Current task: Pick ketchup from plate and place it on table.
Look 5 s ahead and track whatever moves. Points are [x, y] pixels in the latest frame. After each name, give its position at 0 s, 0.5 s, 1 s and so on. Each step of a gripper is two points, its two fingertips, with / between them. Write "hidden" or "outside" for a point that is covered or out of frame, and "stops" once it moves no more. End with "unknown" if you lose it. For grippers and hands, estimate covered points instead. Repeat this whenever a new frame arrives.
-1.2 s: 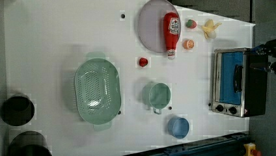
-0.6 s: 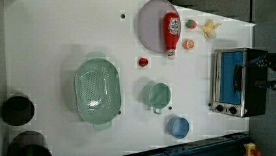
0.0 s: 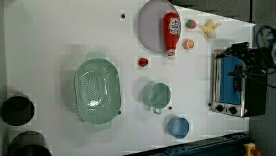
red ketchup bottle: [172, 33] [172, 33] [172, 33] [172, 33] [172, 31] [172, 29] [185, 32] [209, 39] [233, 47] [213, 67] [188, 80]
black robot gripper: [217, 57]/[228, 74] [194, 53]/[208, 65] [183, 45]/[196, 53] [170, 42]/[183, 48] [168, 37]/[179, 41] [165, 32]/[176, 35] [177, 34]/[188, 37] [200, 41]/[212, 44] [224, 48]/[236, 51] [204, 68]/[216, 70] [181, 81]/[191, 84]

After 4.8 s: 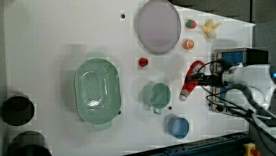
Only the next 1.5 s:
red ketchup bottle: [193, 78] [182, 83] [181, 78] [181, 78]
black robot gripper: [185, 79]/[195, 82] [176, 83]/[185, 86] [186, 67]/[198, 74] [208, 65]/[221, 77]

